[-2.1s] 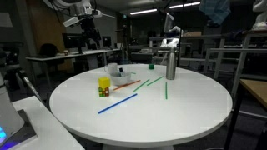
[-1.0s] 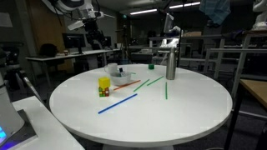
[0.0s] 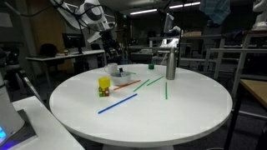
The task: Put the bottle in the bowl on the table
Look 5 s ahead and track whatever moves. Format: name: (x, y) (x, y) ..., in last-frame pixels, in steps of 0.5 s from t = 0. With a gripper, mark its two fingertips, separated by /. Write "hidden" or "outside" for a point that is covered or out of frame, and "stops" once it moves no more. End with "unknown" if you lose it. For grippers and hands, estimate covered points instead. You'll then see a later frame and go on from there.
small blue bottle with dark cap: (122, 75) (122, 75) (122, 75) (123, 75) (124, 75) (125, 71) (125, 66) (123, 58) (119, 57) (111, 60) (102, 64)
gripper: (119, 55)/(112, 57) (122, 63)/(115, 64) (127, 67)/(120, 68) (127, 71)/(122, 72) (125, 71)/(123, 72) (126, 67)/(124, 68) (125, 60)/(123, 61) (123, 53)/(121, 54) (119, 52)/(118, 53) (113, 54)/(112, 55) (105, 61)/(103, 61)

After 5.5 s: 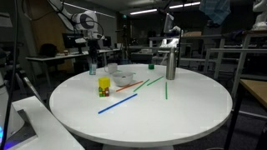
small blue bottle with dark cap: (93, 67) (87, 65) (86, 64) (86, 64) (86, 64) (87, 67) (87, 70) (86, 68) (86, 68) stops
gripper: (96, 63)/(94, 63) (91, 61)/(89, 61) (89, 61)/(88, 60) (90, 62)/(88, 60) (90, 62)/(88, 60) (92, 67)/(91, 65) (92, 69)/(91, 66) (90, 67)/(90, 65) (90, 68)/(90, 66) stops

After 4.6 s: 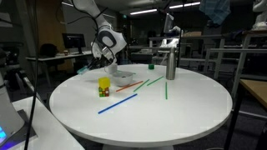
small blue bottle with dark cap: (84, 69) (83, 69) (83, 69) (83, 71) (83, 72) (84, 74) (84, 77) (85, 81) stops
gripper: (89, 69)/(89, 67) (89, 69)/(88, 66) (88, 70)/(88, 67) (88, 71)/(88, 69) (88, 73)/(88, 70) (88, 74)/(88, 72) (88, 75)/(88, 71) (90, 76)/(90, 68) (91, 76)/(91, 67) (94, 71)/(93, 62) (97, 65)/(94, 56)

